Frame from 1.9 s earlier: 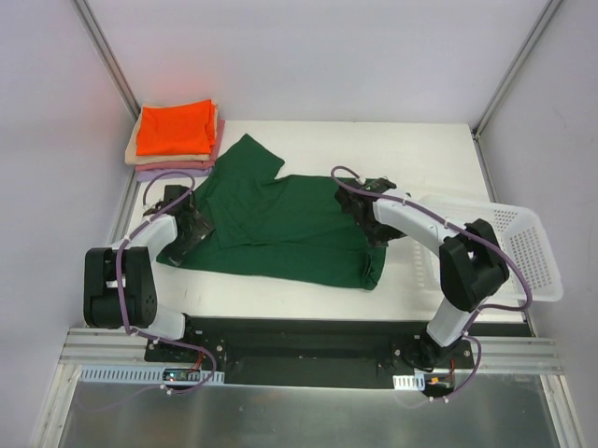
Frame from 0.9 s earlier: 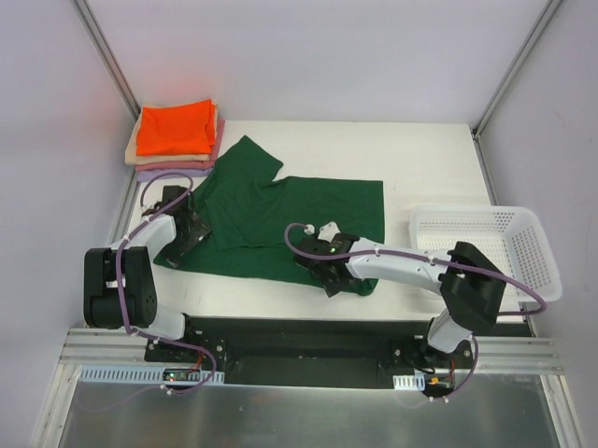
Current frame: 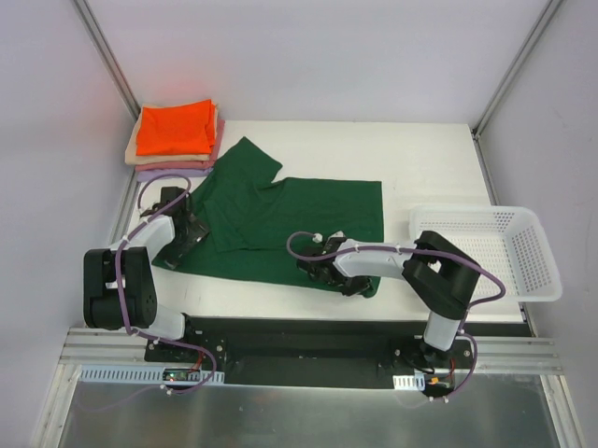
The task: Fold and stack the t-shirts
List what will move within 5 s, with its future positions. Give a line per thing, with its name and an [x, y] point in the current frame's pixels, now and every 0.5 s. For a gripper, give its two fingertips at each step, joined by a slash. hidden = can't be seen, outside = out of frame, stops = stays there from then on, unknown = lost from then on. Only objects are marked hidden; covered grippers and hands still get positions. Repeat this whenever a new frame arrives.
dark green t-shirt: [275, 230] [273, 231] [270, 236] [270, 236] [270, 236] [269, 234] [268, 229] [267, 238] [267, 241] [269, 239] [276, 236]
robot's left gripper: [177, 262]/[200, 241] [173, 266]/[194, 244] [167, 268]/[187, 245] [167, 268]/[187, 245] [167, 269]/[187, 245] [167, 269]/[187, 245] [167, 269]/[187, 246] [166, 273]/[185, 249] [168, 275]/[186, 248] [172, 280]/[189, 254] [182, 296]/[200, 268]
robot's right gripper: [365, 287]/[366, 286] [379, 284]/[379, 284] [405, 278]/[413, 275] [368, 299]/[388, 298] [358, 297]/[369, 299] [362, 293]/[362, 293] [381, 271]/[381, 271] [391, 307]/[408, 299] [339, 275]/[371, 266] [330, 278]/[360, 276] [353, 261]/[383, 260]

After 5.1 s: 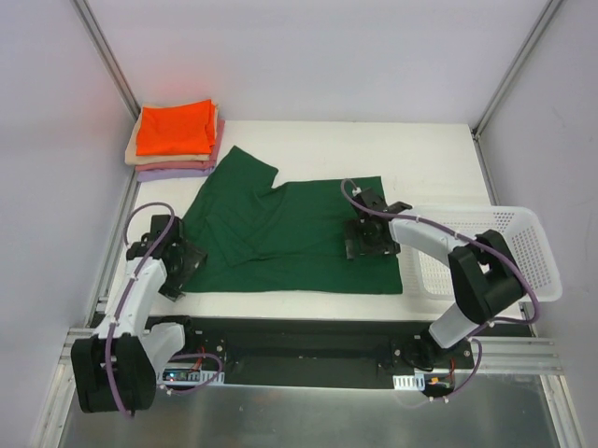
robot's left gripper: [183, 290]/[202, 263] [212, 252]/[235, 231] [222, 263]/[233, 254] [225, 265]/[232, 260] [228, 261]/[235, 256] [231, 263]/[234, 260] [232, 258]/[232, 258] [243, 238]/[243, 238] [248, 217]/[248, 217] [265, 213]/[273, 212] [218, 212]/[247, 200]
robot's right gripper: [353, 258]/[382, 254] [338, 265]/[366, 255] [342, 272]/[369, 261] [343, 273]/[370, 262] [345, 274]/[372, 264] [346, 276]/[373, 265] [347, 277]/[374, 266] [348, 277]/[376, 266] [349, 276]/[377, 265] [354, 278]/[382, 267] [343, 280]/[371, 270]

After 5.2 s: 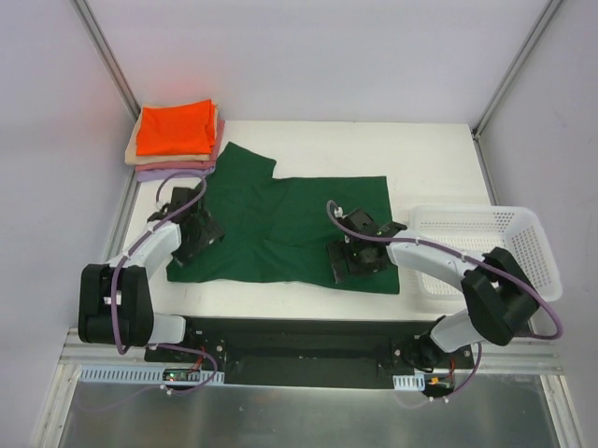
dark green t-shirt: [281, 228] [281, 232] [281, 247] [281, 255] stops
robot's left gripper: [194, 257]/[219, 239] [188, 267]/[208, 243] [185, 296]/[203, 268] [183, 300]/[200, 272] [175, 268]/[193, 239] [194, 176]/[221, 158] [225, 161]/[246, 154] [226, 169]/[241, 165] [231, 168]/[233, 167] stops
robot's right gripper: [337, 280]/[365, 273] [342, 279]/[371, 276] [347, 296]/[375, 291] [347, 305]/[376, 300] [349, 272]/[380, 265] [361, 225]/[395, 223] [365, 229]/[398, 226] [366, 234]/[398, 232] [366, 236]/[398, 234] [360, 200]/[391, 201] [367, 190]/[392, 194]

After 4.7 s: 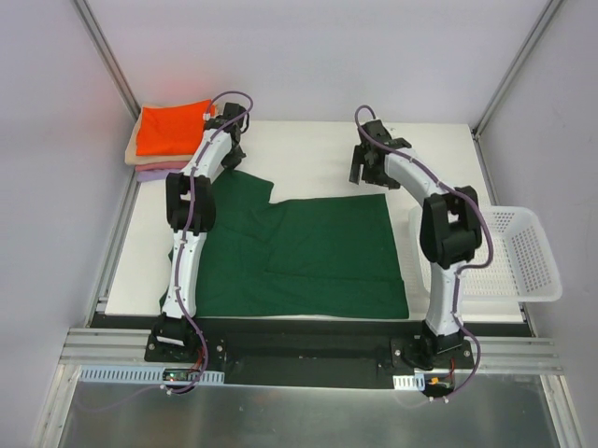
dark green t-shirt: [281, 256] [281, 256] [281, 256] [281, 256] [282, 258] [283, 261] [283, 268] [283, 272] stops
robot's left gripper: [231, 168]/[231, 168] [232, 168]/[232, 168] [232, 168]/[232, 168] [233, 168]/[233, 168] [231, 181]/[231, 181] [225, 202]/[225, 202] [211, 226]/[211, 226] [199, 232]/[199, 232] [195, 248]/[195, 248] [199, 276]/[201, 274] [189, 279]/[217, 258]
robot's right gripper: [360, 182]/[389, 187] [372, 192]/[391, 197] [374, 196]/[386, 200] [381, 198]/[381, 198] [378, 200]/[379, 200] [376, 210]/[377, 210] [381, 219]/[381, 219] [383, 221]/[384, 221] [385, 237]/[385, 237] [383, 252]/[387, 252] [359, 257]/[387, 253]

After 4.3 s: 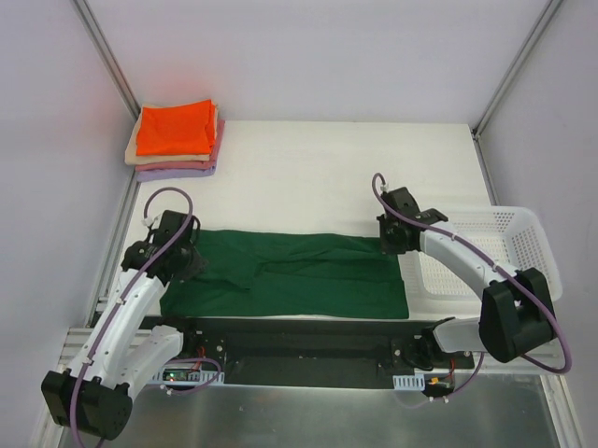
dark green t-shirt: [283, 275] [283, 275] [283, 275] [283, 274] [301, 250] [302, 227] [291, 220] [288, 217] stops
robot's left gripper: [199, 269]/[199, 269] [179, 289]/[208, 267] [217, 266]/[243, 247] [211, 271]/[233, 249] [249, 225]/[273, 209] [306, 154]/[323, 136] [302, 149]/[318, 131] [273, 140]/[294, 124] [250, 192]/[274, 179] [261, 255]/[283, 239] [261, 258]/[282, 242]
robot's right gripper: [385, 251]/[386, 251] [374, 255]/[392, 253] [330, 254]/[356, 248] [336, 252]/[363, 250] [342, 264]/[369, 262] [305, 310]/[325, 299] [313, 296]/[335, 283] [322, 287]/[348, 273] [301, 286]/[321, 272] [303, 291]/[319, 278] [321, 287]/[327, 282]

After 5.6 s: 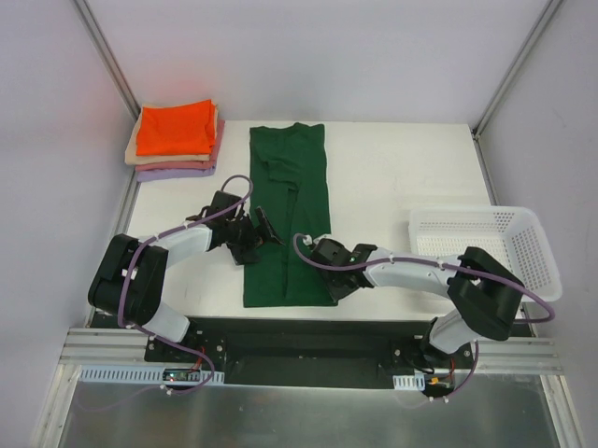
dark green t-shirt: [289, 216] [287, 217] [287, 217] [287, 217] [287, 217] [288, 208] [289, 189] [289, 183] stops
robot's left gripper: [259, 259]/[281, 243] [258, 272]/[281, 258] [233, 296]/[257, 283] [242, 305]/[246, 302] [245, 303]/[245, 303] [248, 270]/[248, 270] [251, 201]/[251, 201] [253, 180]/[253, 180] [244, 186]/[268, 174] [230, 217]/[256, 204] [240, 235]/[259, 224]
robot's right gripper: [335, 295]/[343, 291] [326, 291]/[340, 285] [321, 288]/[336, 286] [321, 298]/[331, 297] [326, 300]/[326, 300] [326, 272]/[326, 272] [323, 204]/[323, 204] [325, 181]/[325, 181] [313, 180]/[339, 182] [310, 200]/[338, 200] [317, 221]/[344, 226]

